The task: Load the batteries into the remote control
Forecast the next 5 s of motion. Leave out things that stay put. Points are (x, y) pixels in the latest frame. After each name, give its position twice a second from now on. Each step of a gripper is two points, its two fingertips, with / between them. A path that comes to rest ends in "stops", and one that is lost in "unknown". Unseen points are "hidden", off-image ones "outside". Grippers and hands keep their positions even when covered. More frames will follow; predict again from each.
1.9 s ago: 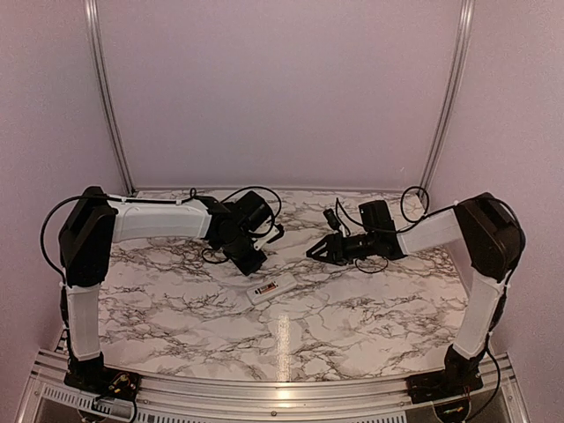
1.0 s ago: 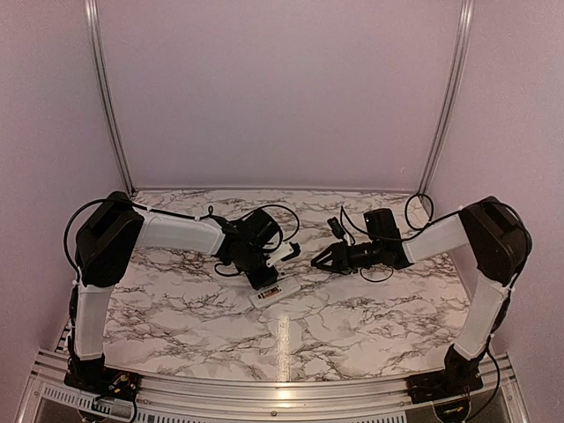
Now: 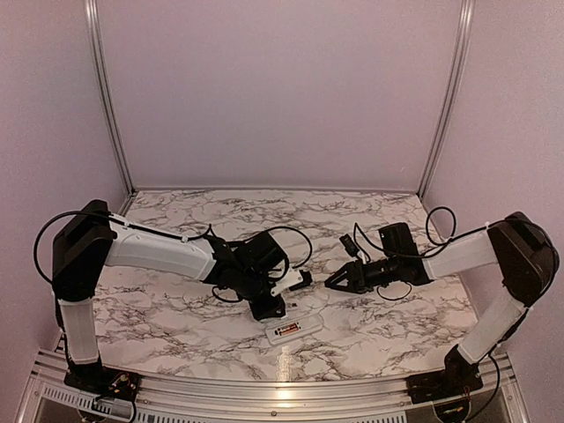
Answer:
white battery cover: (286, 307) (285, 312) hidden hidden hidden hidden hidden hidden (290, 327) stops
robot's left gripper: (279, 307)/(282, 314) (276, 308)/(280, 316) (274, 317)/(278, 325) (280, 324)/(283, 332) stops

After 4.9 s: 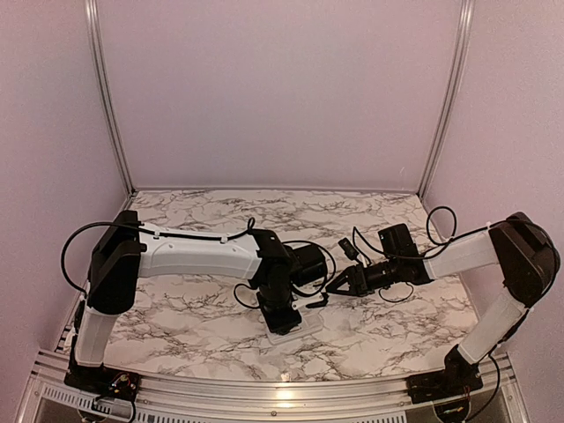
robot's left gripper: (281, 325)/(285, 333) (280, 323)/(286, 336) (269, 296)/(275, 304) (276, 307)/(279, 310) (279, 322)/(281, 324) (279, 327)/(281, 329) (280, 327)/(283, 330) (274, 306)/(282, 316) (263, 298)/(273, 309) (281, 312)/(292, 330) (289, 313)/(297, 330)
robot's right gripper: (327, 289)/(333, 290) (327, 289)/(332, 290) (323, 290)/(328, 290) (316, 293)/(320, 292) (316, 294)/(320, 293) (316, 295)/(320, 295) (316, 295)/(320, 295) (313, 299)/(316, 299) (302, 317)/(304, 316) (307, 314)/(310, 313) (314, 311)/(317, 310)

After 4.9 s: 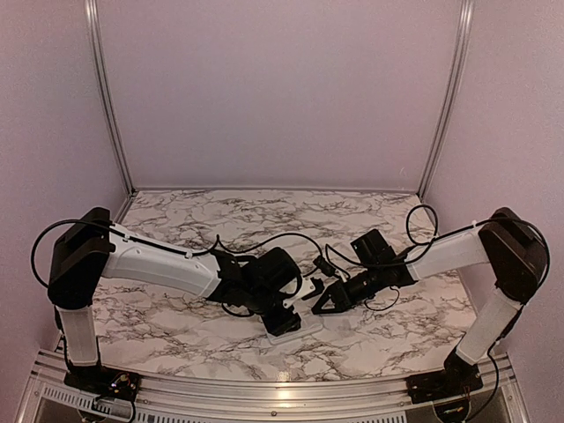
white battery cover: (287, 328) (287, 328) (287, 327) (287, 327) (287, 327) (287, 327) (287, 327) hidden hidden hidden (278, 318)
robot's left gripper: (289, 312)/(298, 328) (292, 318)/(295, 324) (283, 311)/(290, 322) (287, 306)/(297, 323) (292, 313)/(297, 323) (291, 321)/(292, 322) (288, 316)/(295, 332) (295, 318)/(300, 333) (296, 319)/(298, 326) (293, 316)/(294, 319) (276, 301)/(283, 314)

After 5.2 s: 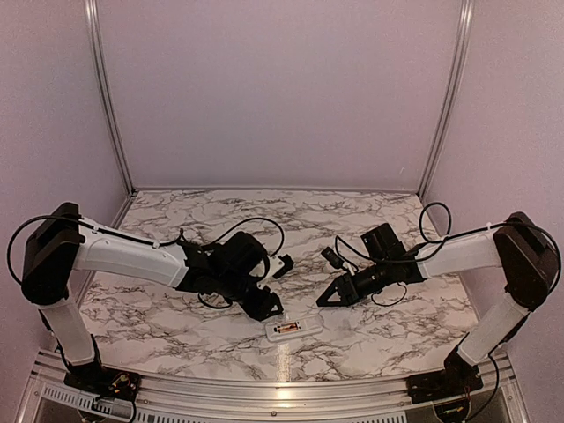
white battery cover: (278, 318) (279, 318) (279, 320) (281, 321) (283, 322) (286, 319) (287, 318) (288, 319) (292, 316) (294, 309) (291, 305)
robot's left gripper: (270, 300)/(282, 312) (274, 298)/(289, 301) (269, 313)/(285, 315) (275, 319)/(286, 320) (284, 318)/(287, 318) (280, 317)/(292, 317) (288, 315)/(299, 314) (286, 318)/(297, 316) (293, 318)/(296, 317) (294, 312)/(294, 312) (288, 302)/(289, 302)
robot's right gripper: (318, 303)/(323, 302) (318, 303)/(323, 302) (318, 303)/(323, 302) (318, 303)/(323, 302) (318, 303)/(323, 302) (318, 303)/(323, 302) (317, 300)/(320, 300) (309, 304)/(311, 304) (304, 310)/(305, 310) (306, 294)/(311, 294) (314, 282)/(315, 279)

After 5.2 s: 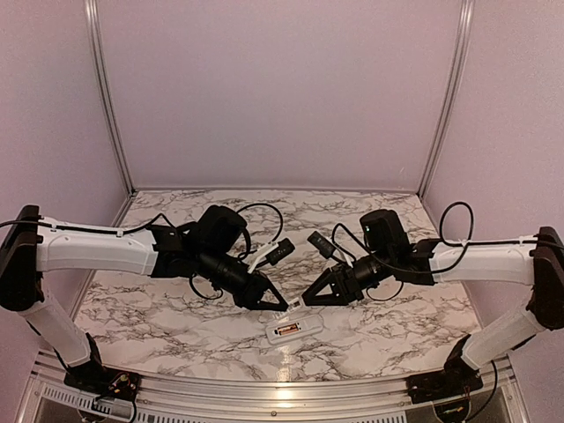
white battery cover: (289, 308) (286, 310) (282, 310) (282, 301) (282, 293) (281, 299) (281, 299) (283, 305) (288, 323) stops
robot's left gripper: (285, 307)/(285, 307) (286, 313)/(286, 314) (271, 297)/(277, 305) (262, 280)/(270, 285) (245, 267)/(257, 300) (265, 282)/(273, 310) (275, 296)/(278, 311) (275, 296)/(277, 307) (281, 320)/(284, 329) stops
robot's right gripper: (306, 301)/(305, 297) (297, 311)/(296, 308) (294, 304)/(294, 304) (295, 284)/(295, 284) (295, 288)/(295, 288) (293, 296)/(293, 296) (292, 297)/(292, 297) (300, 290)/(298, 292) (314, 292)/(323, 291) (317, 305)/(323, 304) (316, 303)/(319, 304)

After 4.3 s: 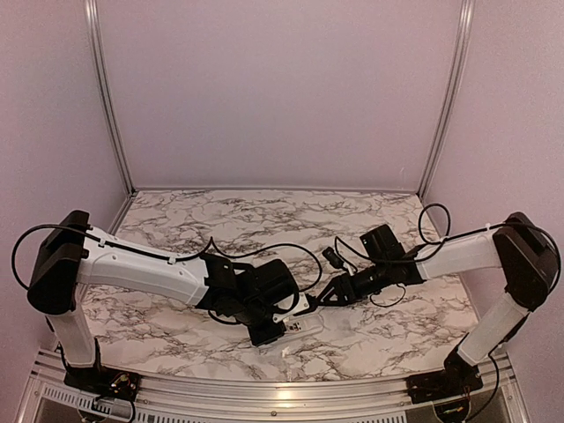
robot's right gripper: (316, 302)/(325, 301) (316, 301)/(320, 302) (316, 304)/(319, 305) (316, 304)/(319, 305) (317, 306)/(320, 307) (318, 308)/(321, 309) (319, 303)/(326, 303) (316, 307)/(320, 308) (314, 316)/(319, 316) (314, 319)/(318, 319) (312, 323)/(316, 324)

